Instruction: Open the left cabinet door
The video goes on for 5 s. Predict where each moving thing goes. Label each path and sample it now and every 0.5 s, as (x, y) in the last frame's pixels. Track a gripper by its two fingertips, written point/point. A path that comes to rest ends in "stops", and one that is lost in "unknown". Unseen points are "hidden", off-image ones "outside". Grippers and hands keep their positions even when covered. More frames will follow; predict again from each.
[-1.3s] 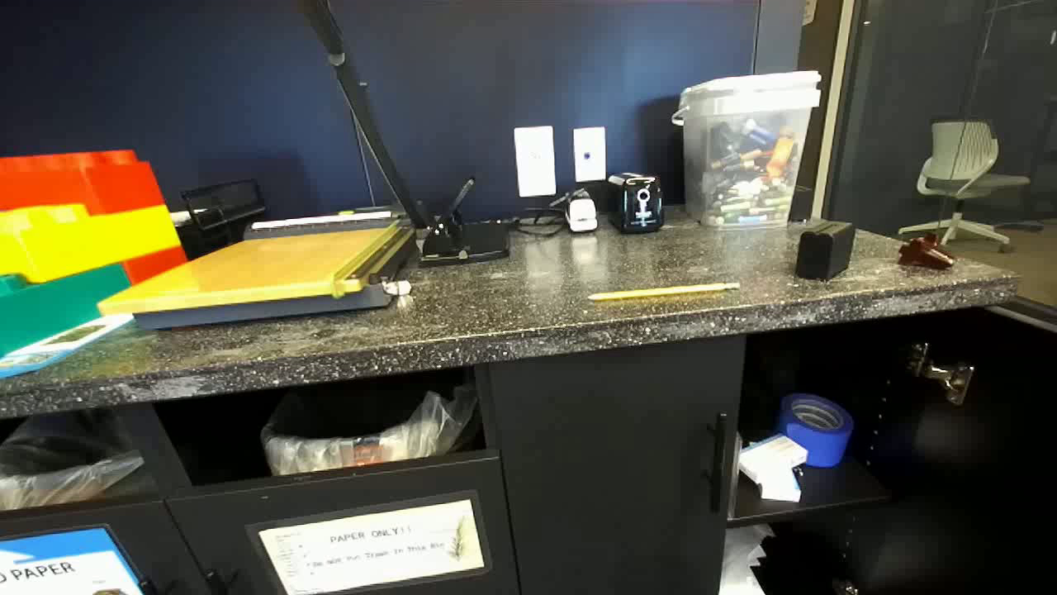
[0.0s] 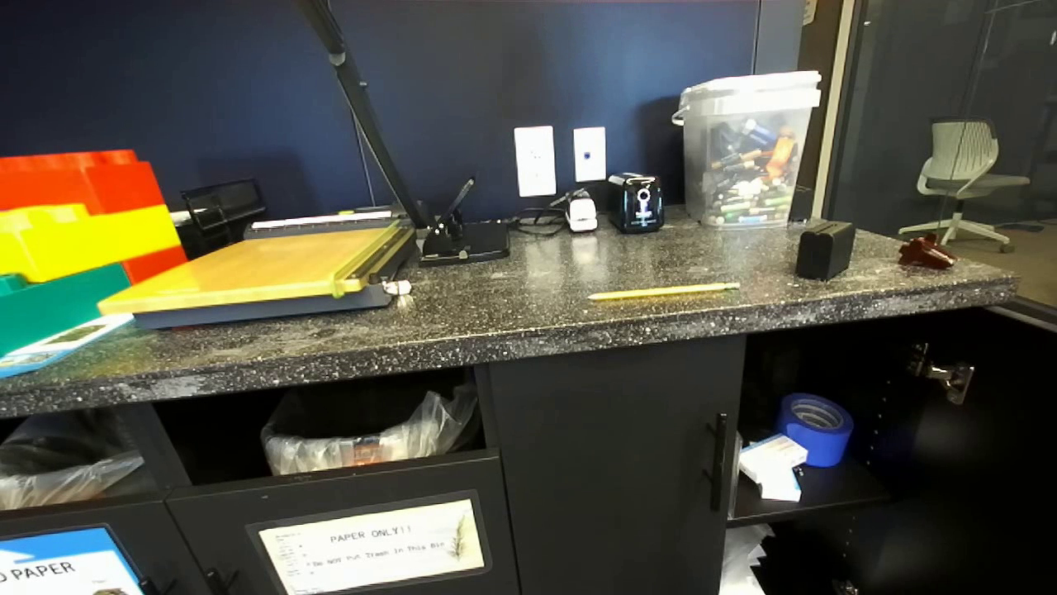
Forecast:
gripper: outside outside/(929, 452) (911, 508)/(799, 503) (816, 505)/(728, 502) (770, 473)/(692, 475) (768, 465)/(694, 471) (739, 455)/(700, 458) (729, 462)/(716, 462) (729, 467)/(716, 467) (730, 474)/(717, 475) (739, 546)/(723, 545)

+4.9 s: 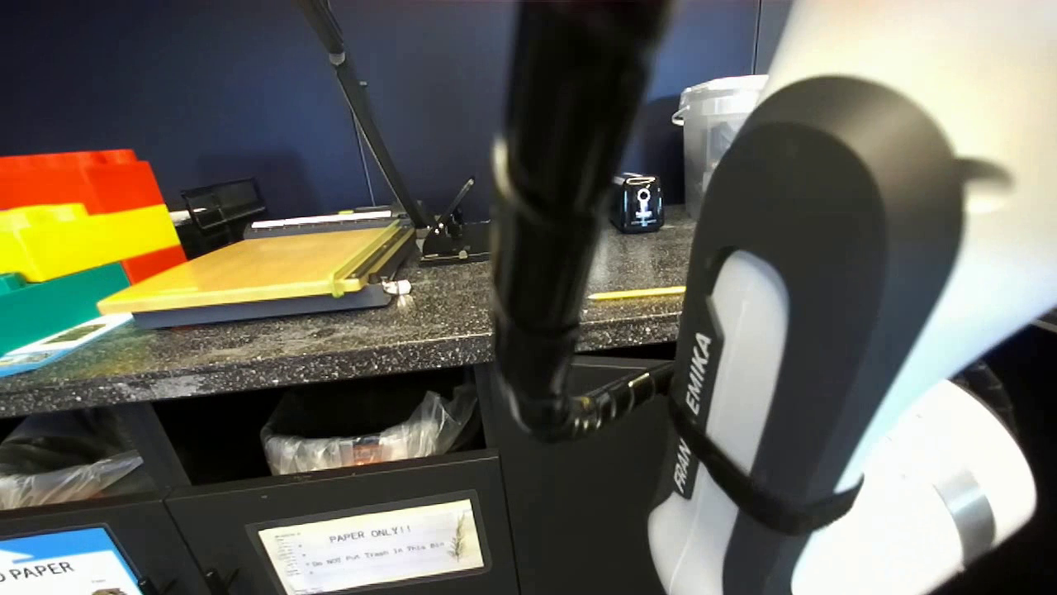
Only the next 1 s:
gripper: (741, 523)/(726, 522) (732, 573)/(716, 574) (734, 569)/(718, 570)

